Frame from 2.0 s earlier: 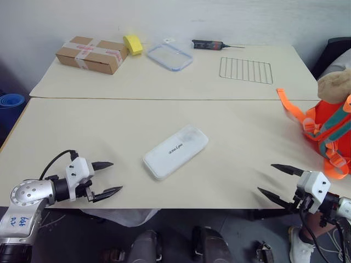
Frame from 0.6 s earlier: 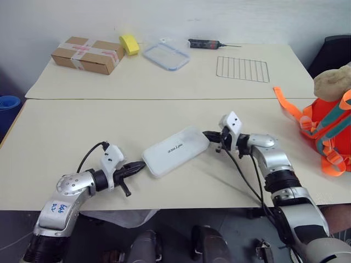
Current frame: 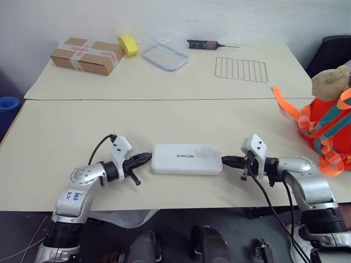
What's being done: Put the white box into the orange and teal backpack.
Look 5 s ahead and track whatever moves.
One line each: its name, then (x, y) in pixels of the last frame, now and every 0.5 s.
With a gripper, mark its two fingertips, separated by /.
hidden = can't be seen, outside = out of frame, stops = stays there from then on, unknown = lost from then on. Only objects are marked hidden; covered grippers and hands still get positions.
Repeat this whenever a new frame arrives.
white plastic box: (187, 159) (190, 161) (193, 164) (192, 162) (191, 161) (191, 161) (194, 165) (208, 171) (208, 171) (204, 170) (196, 165)
left gripper: (152, 154)/(152, 156) (167, 184)/(167, 185) (166, 152)/(166, 154) (160, 141)/(160, 143) (154, 130)/(154, 132) (161, 132)/(161, 134) (161, 148)/(161, 150) (171, 159)/(169, 161) (171, 158)/(165, 163) (178, 162)/(168, 168) (185, 160)/(177, 165)
right gripper: (221, 159)/(221, 161) (206, 130)/(206, 131) (222, 159)/(222, 161) (224, 168)/(224, 170) (226, 177)/(226, 179) (222, 184)/(222, 185) (220, 165)/(220, 167) (224, 161)/(224, 163) (236, 166)/(236, 168) (239, 167)/(239, 169) (231, 169)/(231, 171)

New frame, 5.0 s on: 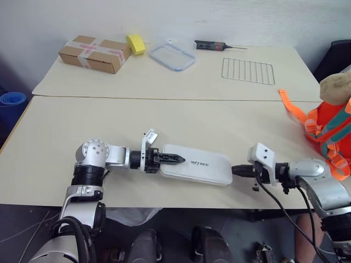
white plastic box: (196, 165) (176, 165) (188, 155) (170, 141) (126, 107) (141, 101) (178, 111) hidden hidden hidden hidden
orange and teal backpack: (337, 131) (337, 131) (336, 128) (320, 116) (261, 126) (239, 130) (245, 128) (247, 123) (243, 114) (242, 115) (241, 117)
beige plush zipper charm: (335, 86) (335, 86) (332, 83) (308, 79) (233, 118) (205, 132) (205, 130) (204, 123) (201, 112) (190, 112) (179, 118)
left gripper: (185, 160)/(177, 165) (163, 167)/(160, 170) (171, 158)/(167, 161) (154, 146)/(151, 149) (113, 116)/(112, 120) (127, 111)/(125, 115) (187, 120)/(184, 122) (206, 116)/(205, 124) (164, 107)/(163, 125) (166, 111)/(165, 127) (165, 118)/(165, 127)
right gripper: (231, 169)/(231, 171) (319, 172)/(318, 174) (324, 124)/(318, 125) (304, 104)/(287, 106) (248, 140)/(240, 148) (227, 156)/(222, 165) (225, 155)/(220, 163) (224, 147)/(219, 153) (218, 131)/(214, 135) (218, 132)/(213, 135) (221, 135)/(217, 138)

